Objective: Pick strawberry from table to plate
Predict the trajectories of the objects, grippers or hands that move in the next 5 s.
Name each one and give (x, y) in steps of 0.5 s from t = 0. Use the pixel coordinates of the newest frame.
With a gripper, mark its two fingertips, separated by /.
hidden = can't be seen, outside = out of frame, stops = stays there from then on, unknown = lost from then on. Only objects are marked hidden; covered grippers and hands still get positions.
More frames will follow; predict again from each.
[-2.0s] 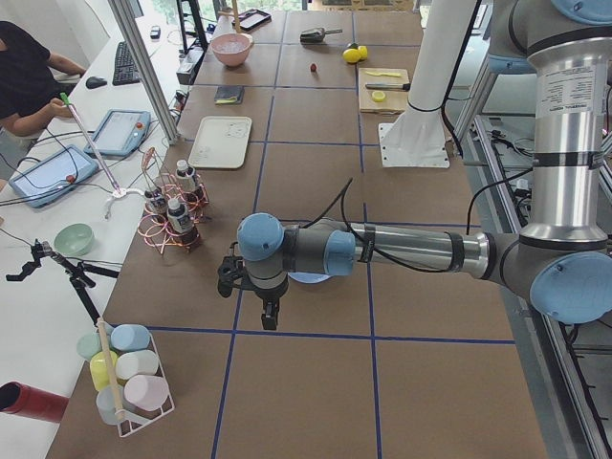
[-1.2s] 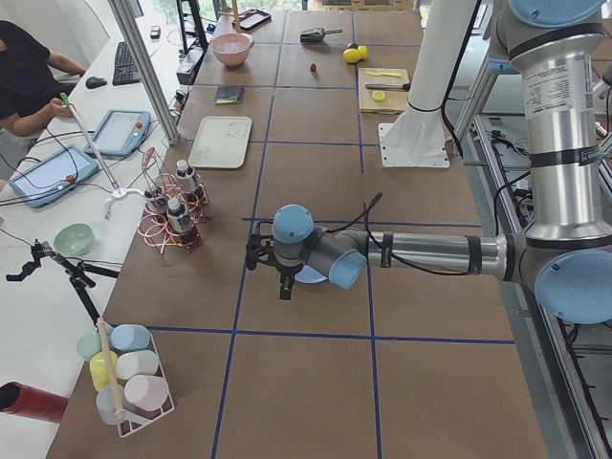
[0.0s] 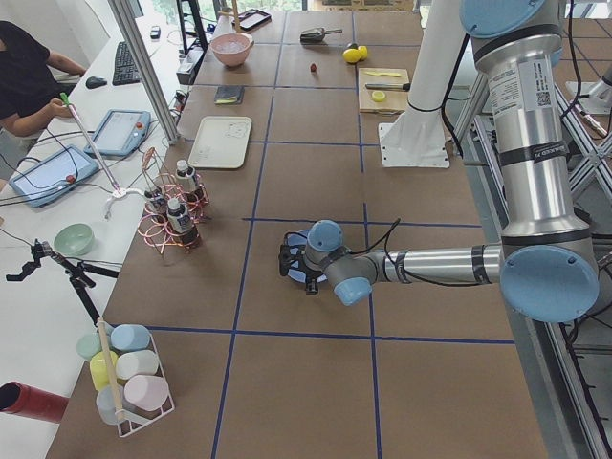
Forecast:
blue plate: (310, 259) (308, 252) (305, 245) (303, 238) (284, 193) (276, 157) (295, 143) (307, 138) stops
left gripper: (311, 294)/(312, 287) (309, 286)/(310, 280) (308, 279)/(308, 273) (306, 271)/(306, 266) (290, 221)/(290, 216) (286, 179)/(286, 174) (305, 162)/(305, 158) (318, 154)/(318, 150) (319, 156)/(319, 152) (316, 157)/(316, 153) (298, 154)/(301, 149)
right gripper: outside outside outside outside outside outside outside outside outside (291, 24)/(292, 21) (300, 44)/(300, 40)

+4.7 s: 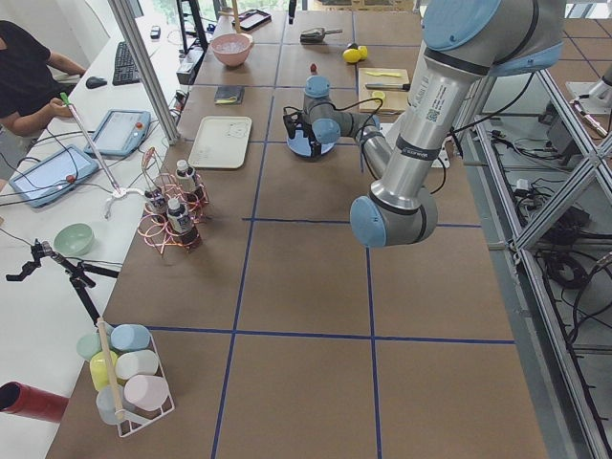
red strawberry: (313, 68) hidden hidden hidden hidden hidden hidden (302, 80) (304, 97) (305, 115) (307, 134)
left gripper: (315, 158)/(316, 153) (291, 152)/(294, 147) (284, 151)/(287, 146) (282, 152)/(286, 147) (282, 152)/(286, 148) (282, 153)/(286, 148) (273, 167)/(277, 162) (261, 187)/(264, 182) (249, 205)/(252, 200) (238, 223)/(241, 217) (227, 241)/(230, 235)
right gripper: (291, 24)/(292, 21) (304, 52)/(304, 49) (310, 64)/(310, 61) (313, 70)/(313, 66) (313, 70)/(313, 66) (314, 70)/(314, 66) (309, 75)/(309, 70) (303, 81)/(303, 77) (303, 98)/(304, 93) (304, 117)/(305, 112) (306, 135)/(307, 130)

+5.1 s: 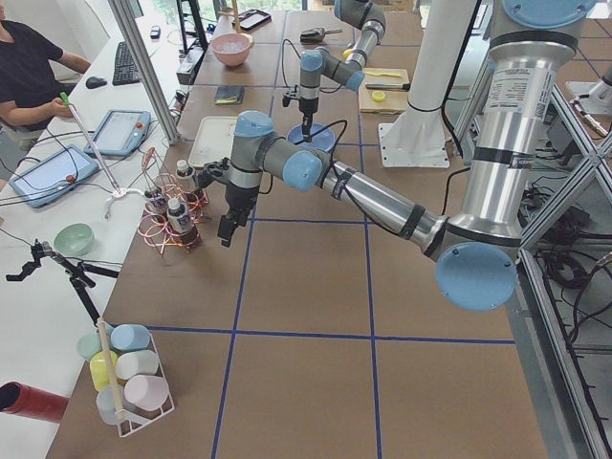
left gripper: (224, 246)/(228, 239) (219, 261)/(223, 254) (215, 277)/(219, 270) (212, 298)/(217, 292) (220, 322)/(224, 316) (227, 332)/(232, 326) (231, 336)/(236, 330) (236, 340)/(241, 333) (243, 343)/(248, 336) (252, 345)/(256, 339) (255, 346)/(259, 339)
right gripper: (306, 140)/(307, 135) (300, 117)/(301, 112) (294, 93)/(295, 89) (288, 63)/(289, 59) (290, 30)/(290, 27) outside outside outside outside outside outside

